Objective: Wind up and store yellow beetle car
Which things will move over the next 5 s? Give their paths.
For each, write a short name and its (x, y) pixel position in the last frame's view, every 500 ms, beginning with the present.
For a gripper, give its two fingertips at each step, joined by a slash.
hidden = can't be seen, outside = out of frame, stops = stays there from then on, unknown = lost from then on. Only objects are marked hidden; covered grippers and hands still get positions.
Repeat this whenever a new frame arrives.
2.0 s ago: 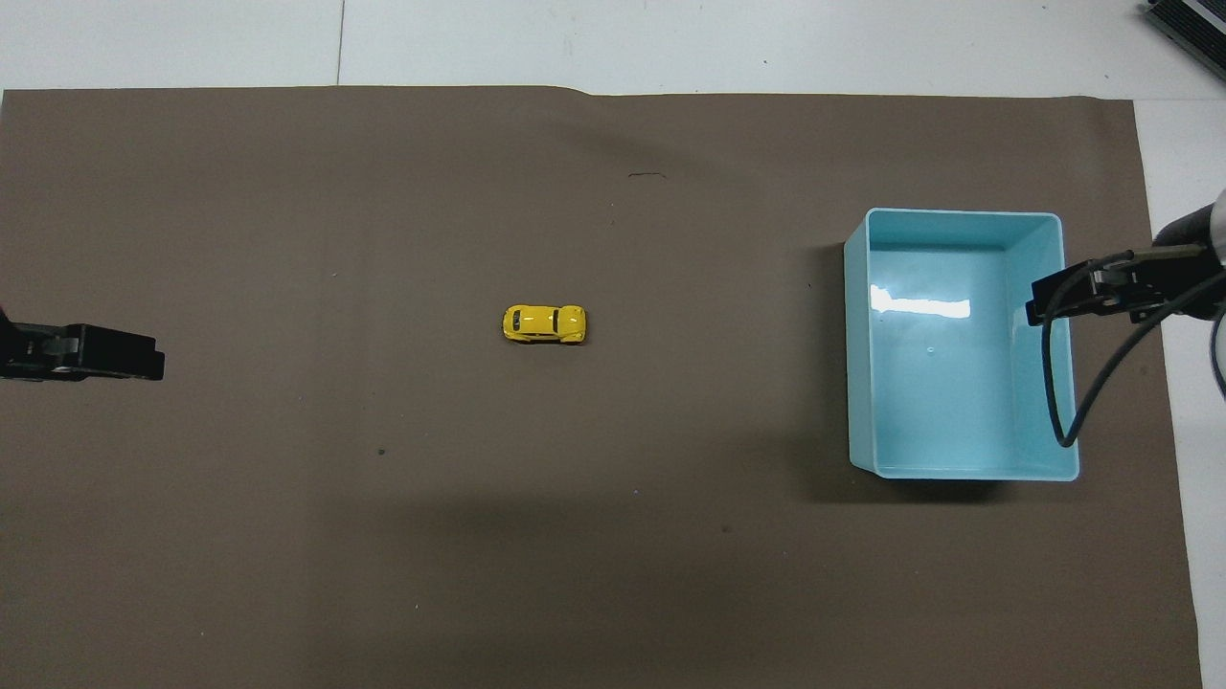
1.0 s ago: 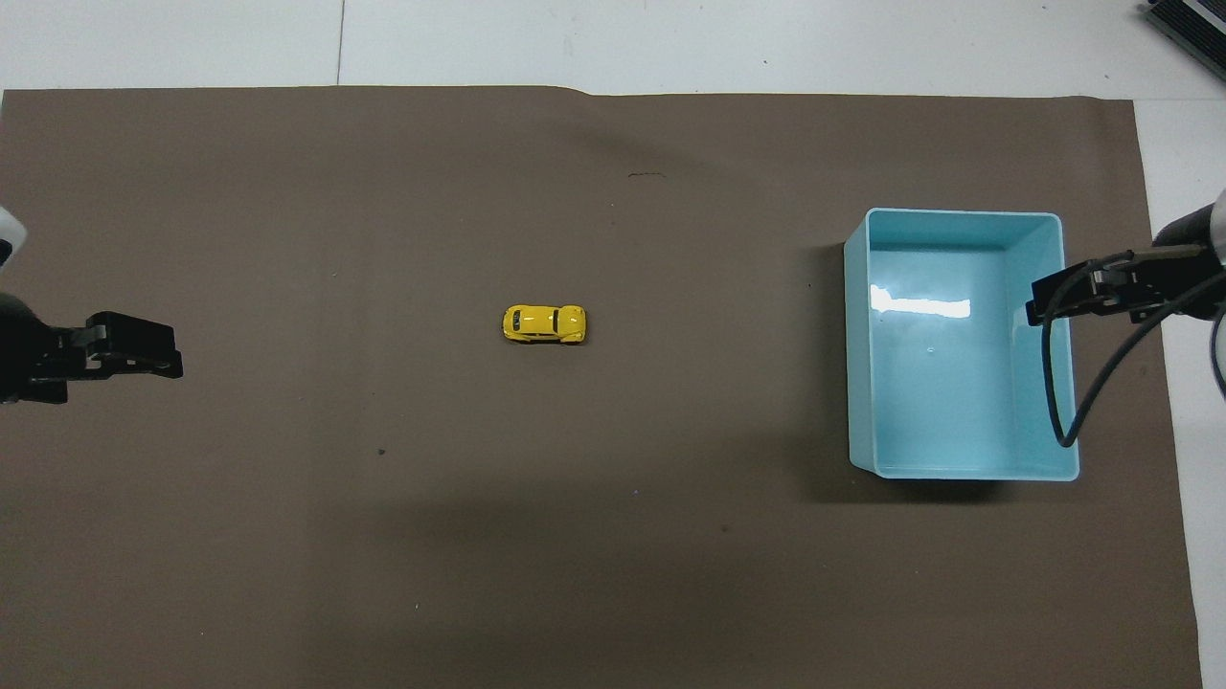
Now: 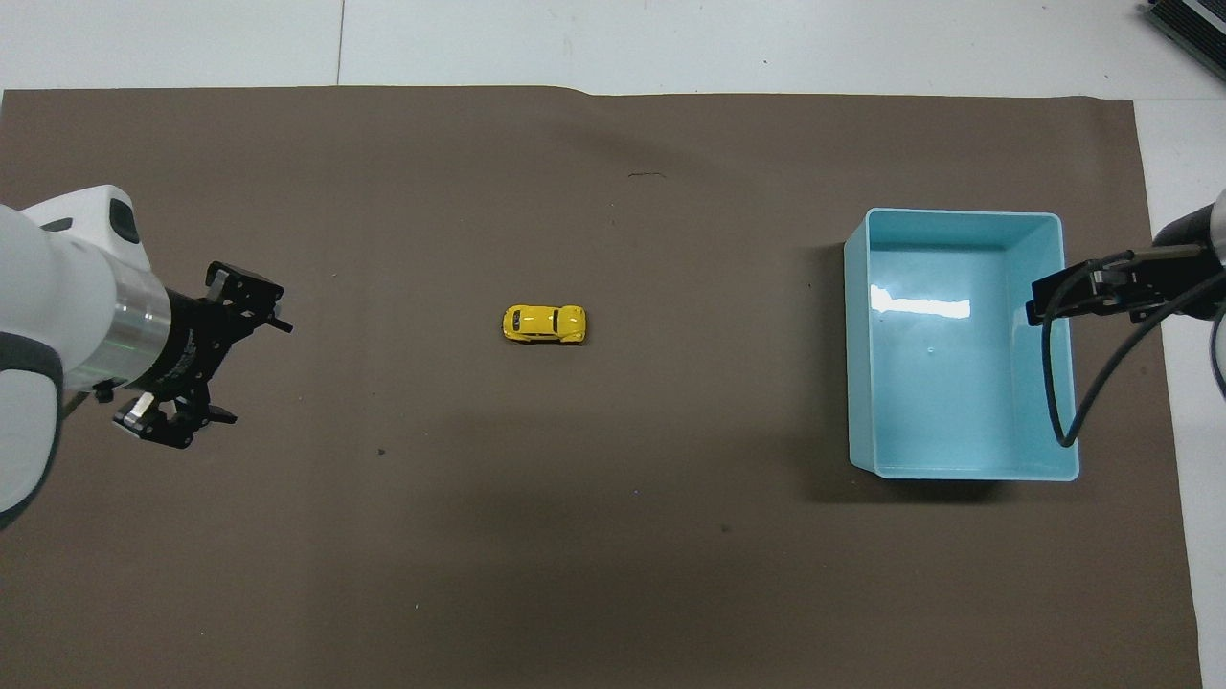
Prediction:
yellow beetle toy car: (544, 323) (544, 323) (544, 323) (544, 323) (544, 323) (544, 323) (543, 320) (521, 319) (464, 318) (441, 318) (530, 320)
robot's left gripper: (277, 325)/(225, 409) (367, 319)/(346, 404) (469, 316)/(471, 393) (511, 285)/(521, 355) (523, 276)/(536, 340) (525, 283)/(536, 341) (532, 302)/(538, 332) (509, 302)/(513, 332) (437, 297)/(440, 328) (423, 297)/(426, 327) (415, 275)/(418, 338)

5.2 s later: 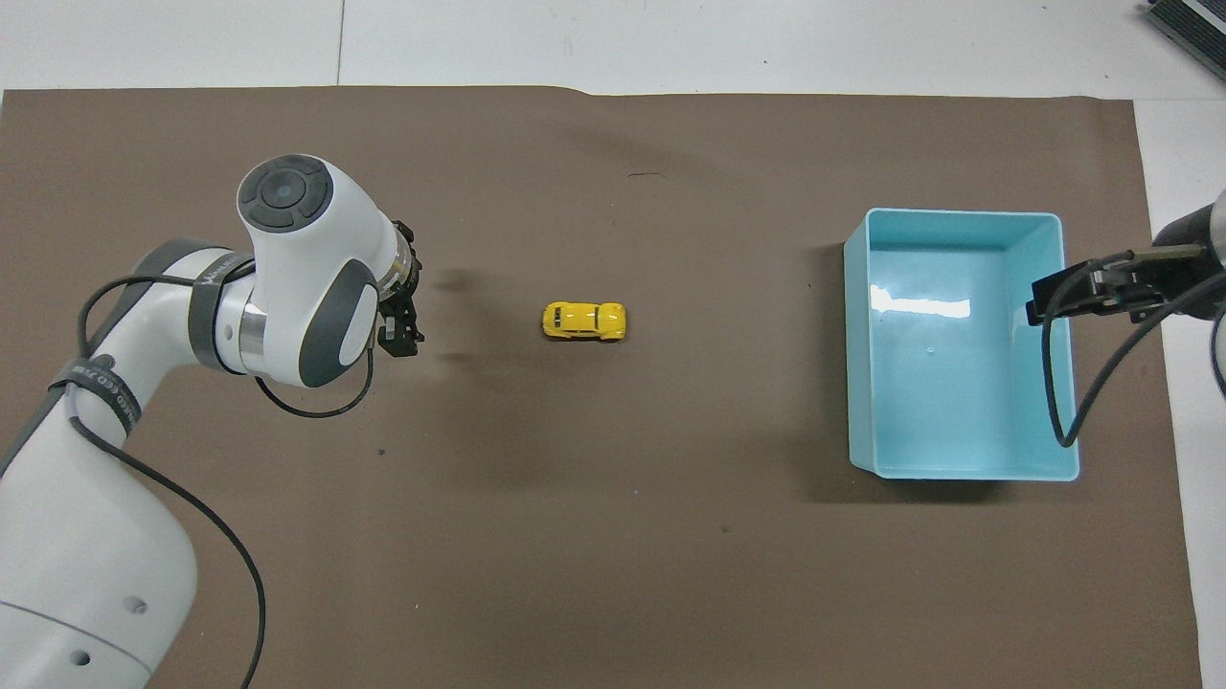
yellow beetle toy car: (584, 322) (791, 325) (805, 327) stops
robot's left gripper: (409, 268)/(412, 334) (403, 257)/(404, 325) (394, 237)/(390, 310) (361, 215)/(342, 292) (328, 216)/(282, 286) (290, 239)/(215, 285) (269, 272)/(178, 286) (212, 300)/(117, 297) (128, 319)/(22, 309) (110, 334)/outside (103, 342)/outside
robot's right gripper: (1132, 311)/(1035, 313) (1132, 311)/(1035, 313) (1132, 311)/(1035, 313) (1132, 311)/(1035, 313) (1132, 311)/(1035, 313) (1129, 297)/(1033, 299) (1107, 303)/(1010, 297) (1091, 322)/(996, 293) (1041, 348)/(955, 292) (1005, 363)/(937, 287) (967, 369)/(924, 277)

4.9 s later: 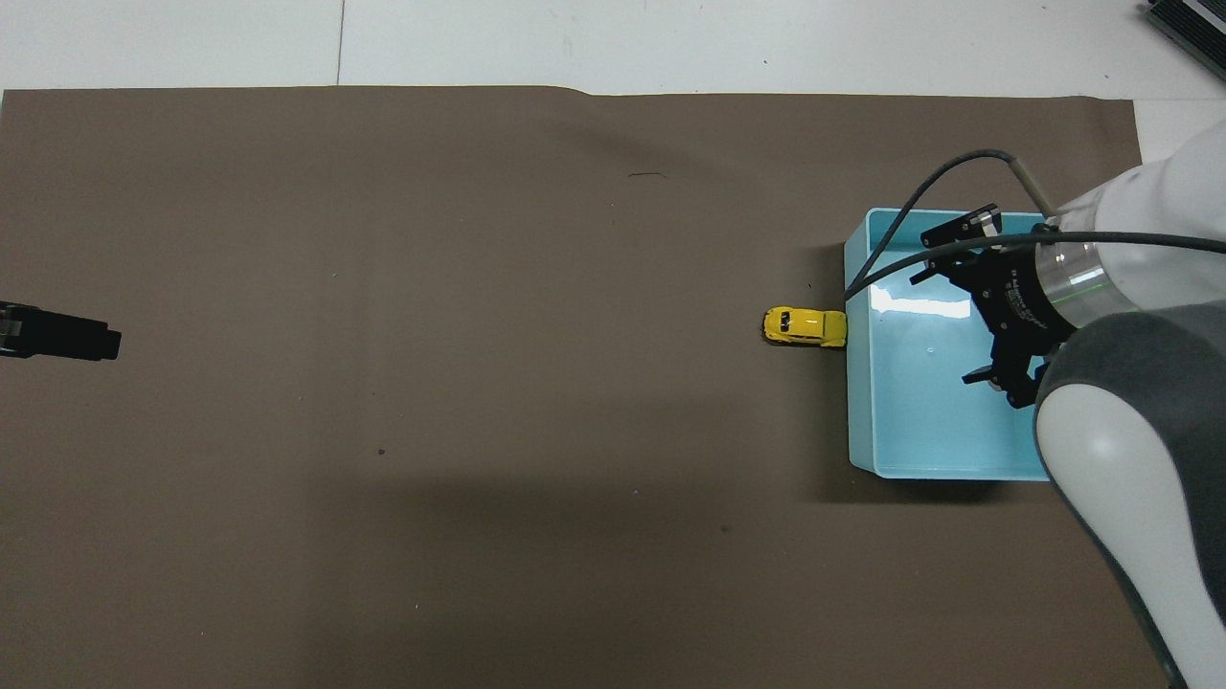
robot's right gripper: (972, 371)/(923, 281) (926, 369)/(907, 271) (900, 362)/(892, 267) (861, 351)/(858, 265) (839, 355)/(837, 273) (823, 360)/(822, 283) (805, 353)/(801, 281) (799, 354)/(794, 286) (789, 359)/(786, 295) (793, 357)/(791, 302) (791, 344)/(789, 306)

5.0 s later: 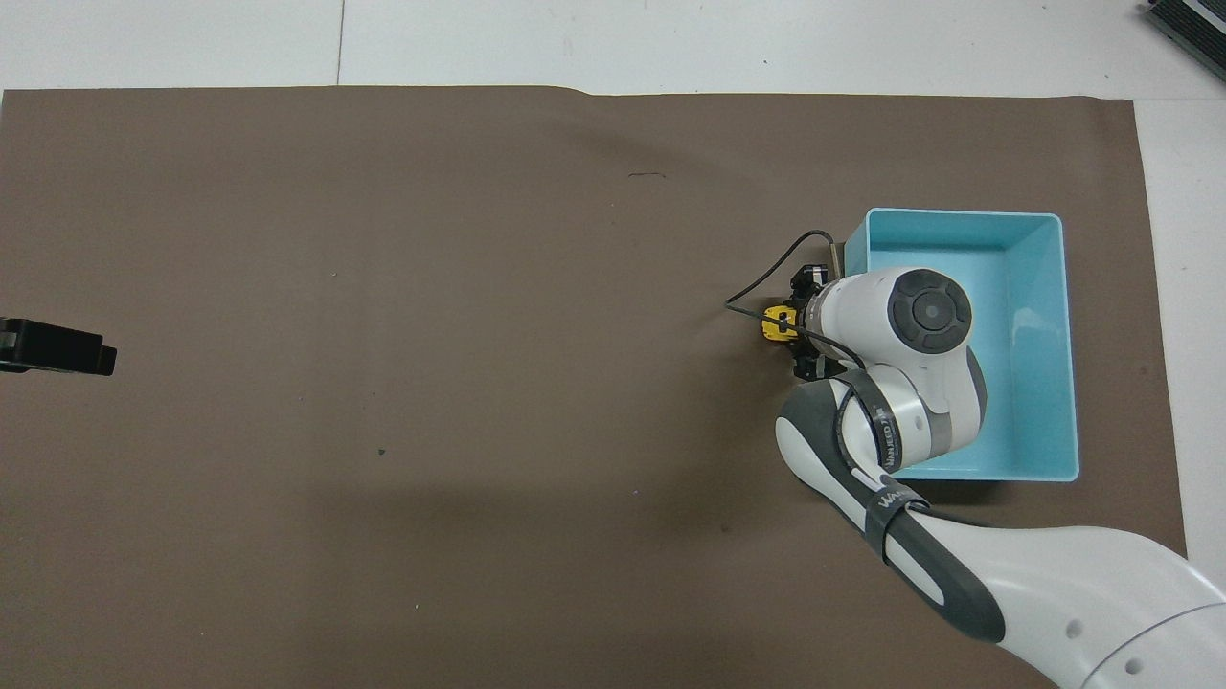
yellow beetle toy car: (805, 323) (812, 310) (824, 300) (833, 297) (848, 298) (903, 301) (985, 304) (1015, 314) (994, 326) (954, 337) (932, 352)
robot's right gripper: (791, 344)/(789, 307) (800, 328)/(798, 291) (810, 319)/(807, 280) (824, 312)/(814, 272) (837, 318)/(815, 279) (901, 325)/(866, 296) (997, 320)/(953, 305) (1035, 331)/(990, 327) (1012, 338)/(969, 338) (967, 348)/(928, 348) (944, 362)/(907, 363)

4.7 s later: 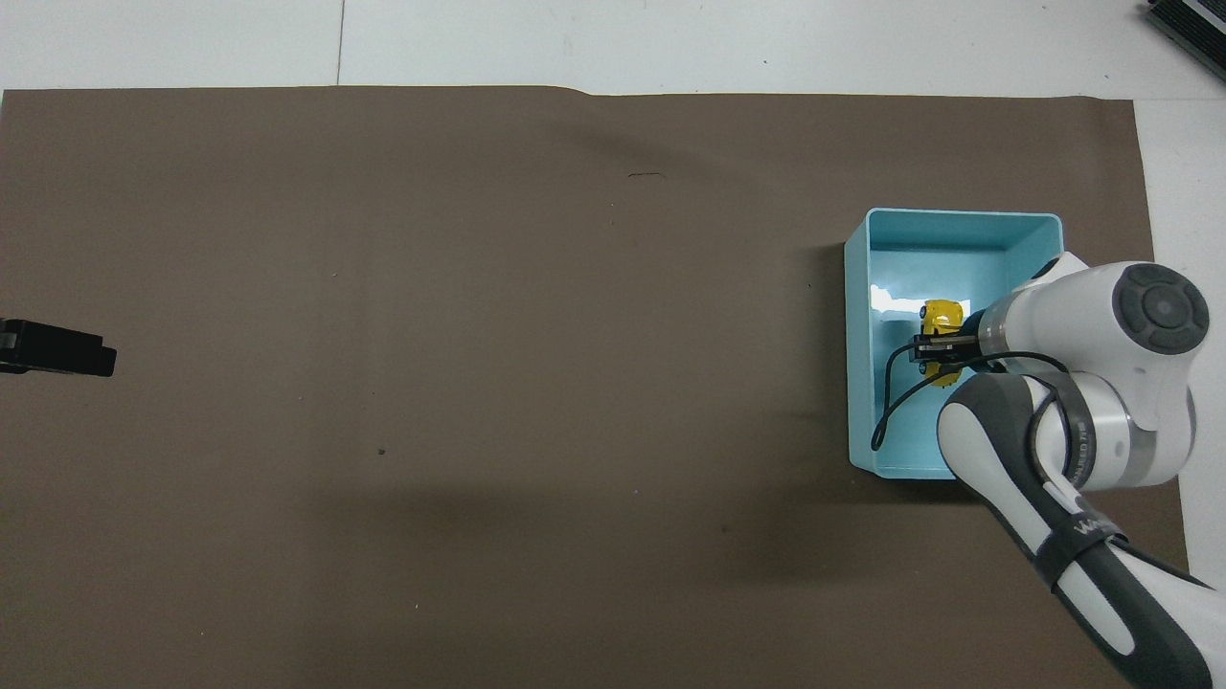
robot's right gripper: (955, 353)/(917, 354) (941, 369)/(905, 370) (954, 362)/(905, 363) (984, 351)/(914, 353) (1016, 330)/(940, 332) (1040, 322)/(956, 322) (1065, 329)/(973, 326) (1108, 340)/(1009, 334) (1111, 339)/(1012, 333) (1113, 337)/(1013, 333) (1113, 326)/(1014, 327)

